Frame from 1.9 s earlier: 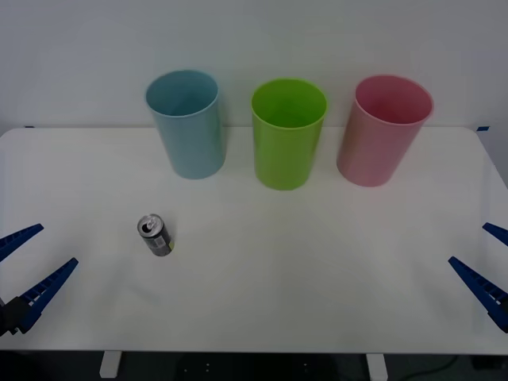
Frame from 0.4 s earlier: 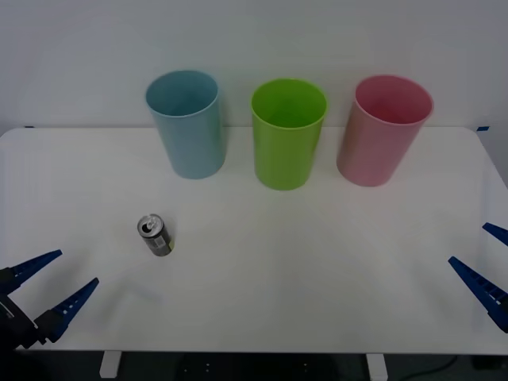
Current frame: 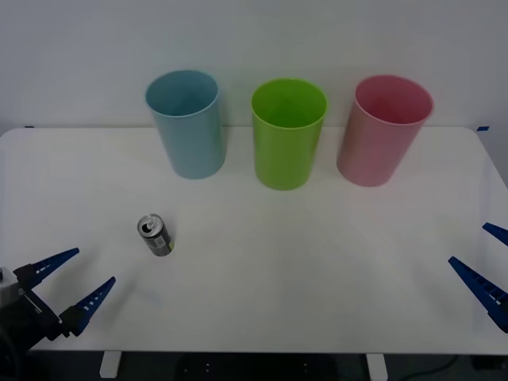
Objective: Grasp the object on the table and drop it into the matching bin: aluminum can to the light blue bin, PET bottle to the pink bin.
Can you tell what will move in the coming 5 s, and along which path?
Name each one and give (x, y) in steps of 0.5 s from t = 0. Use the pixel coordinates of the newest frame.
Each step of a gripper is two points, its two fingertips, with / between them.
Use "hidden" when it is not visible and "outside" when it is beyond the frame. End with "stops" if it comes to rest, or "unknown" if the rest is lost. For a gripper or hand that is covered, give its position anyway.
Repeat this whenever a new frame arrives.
small black aluminum can: (156, 235) (156, 235) (156, 235) (156, 235) (156, 235) (156, 235) (156, 233) (151, 230) (137, 216) (119, 197) (94, 156)
robot's left gripper: (110, 277)/(75, 251) (131, 268)/(97, 245) (151, 260)/(115, 238) (163, 250)/(129, 230) (177, 242)/(142, 223) (183, 237)/(148, 219) (173, 231)/(157, 223) (163, 224)/(160, 223) (148, 211)/(146, 210) (132, 191)/(130, 190) (107, 148)/(105, 147)

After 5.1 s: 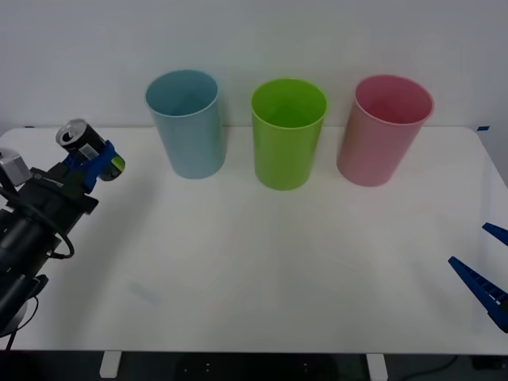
small black aluminum can: (90, 150) (85, 100) (117, 76) (152, 54) (171, 49) (172, 48) hidden hidden hidden hidden hidden
robot's left gripper: (104, 140)/(101, 140) (95, 90)/(92, 90) (121, 54)/(118, 54) (161, 47)/(158, 46) (179, 43)/(176, 43) (185, 45)/(172, 41) (202, 49)/(160, 37) (191, 55)/(151, 44) (157, 80)/(118, 68) (121, 123)/(85, 106) (96, 172)/(62, 147)

